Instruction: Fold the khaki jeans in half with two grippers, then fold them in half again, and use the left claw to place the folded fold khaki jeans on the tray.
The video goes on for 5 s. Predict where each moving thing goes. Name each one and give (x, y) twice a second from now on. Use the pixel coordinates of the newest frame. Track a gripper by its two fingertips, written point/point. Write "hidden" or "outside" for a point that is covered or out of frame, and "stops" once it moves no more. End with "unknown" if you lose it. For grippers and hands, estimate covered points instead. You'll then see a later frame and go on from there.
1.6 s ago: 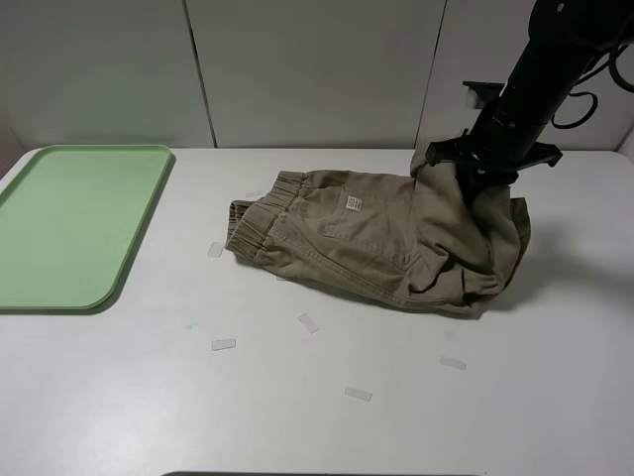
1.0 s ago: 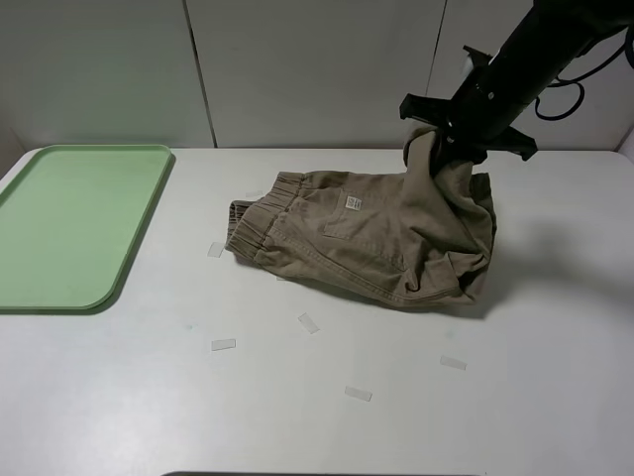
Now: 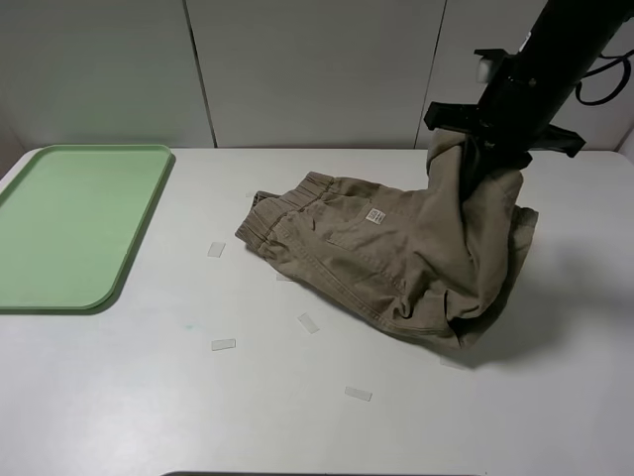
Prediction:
khaki jeans: (400, 248) (369, 236) (338, 223) (320, 218) (311, 217) (304, 216) (301, 219) (287, 236) (287, 236) (285, 229) (285, 230)
right gripper: (462, 195)/(468, 197) (398, 185)/(404, 187) (334, 174)/(340, 177) (300, 165)/(309, 165) (287, 158)/(301, 153) (278, 160)/(296, 152) (278, 203)/(294, 195) (236, 252)/(252, 245) (237, 255)/(254, 248) (224, 227)/(241, 219) (212, 231)/(229, 223)

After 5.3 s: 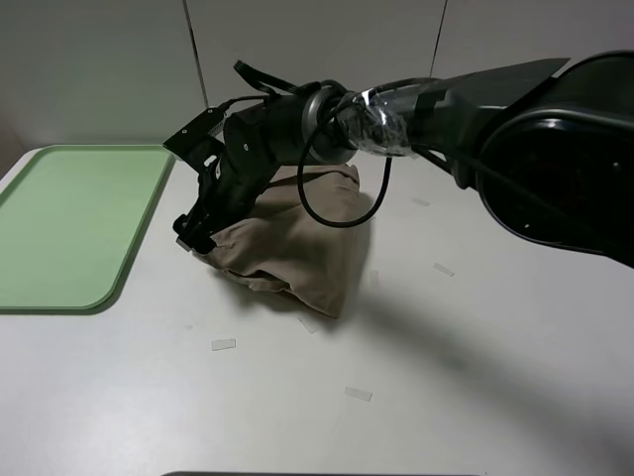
right gripper: (196, 254)/(214, 246) (210, 242)/(228, 233) (271, 178)/(293, 164) (364, 161)/(387, 139) outside outside outside outside outside outside outside

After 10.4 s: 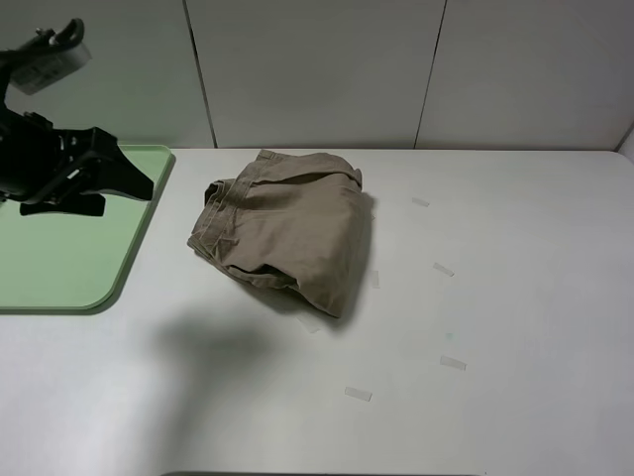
khaki jeans: (284, 226) (284, 226) (284, 226) (284, 226) (286, 227) (296, 228) (307, 228) (309, 227) (309, 227) (313, 228) (317, 229)
left gripper: (152, 191)/(104, 206) (142, 207)/(102, 217) (155, 202)/(119, 212) (190, 196)/(160, 207) (222, 198)/(198, 211) (242, 197)/(217, 212) (258, 186)/(232, 204) (260, 182)/(233, 199) (262, 195)/(237, 209) (277, 203)/(253, 216) (281, 203)/(263, 214)

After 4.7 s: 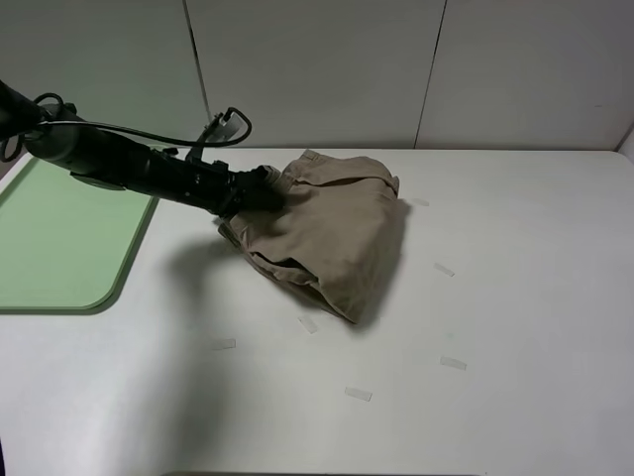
khaki jeans: (317, 229) (316, 229) (280, 229) (216, 229) (157, 228) (126, 223) (95, 218) (67, 213) (64, 207) (63, 214) (63, 216)
left gripper: (284, 201)/(261, 215) (279, 205)/(265, 213) (243, 201)/(234, 207) (183, 192)/(176, 197) (127, 185)/(122, 190) (89, 191)/(84, 196) (51, 196)/(46, 201) (17, 200)/(12, 205) (12, 192)/(7, 197) (24, 195)/(15, 202) (24, 167)/(6, 178)

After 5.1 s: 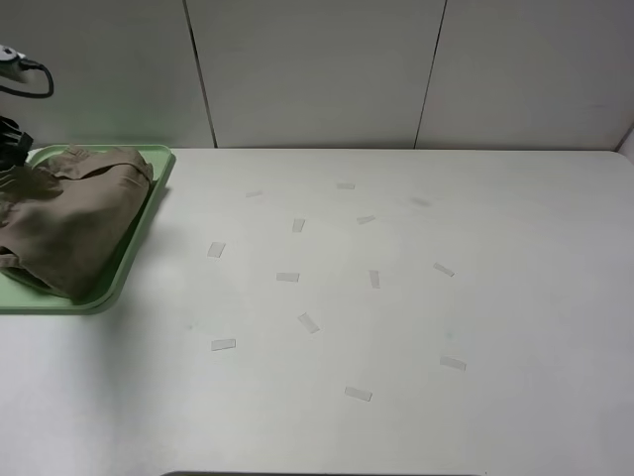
left gripper: (24, 161)/(4, 173) (6, 134)/(0, 138) outside outside outside outside outside outside outside outside outside

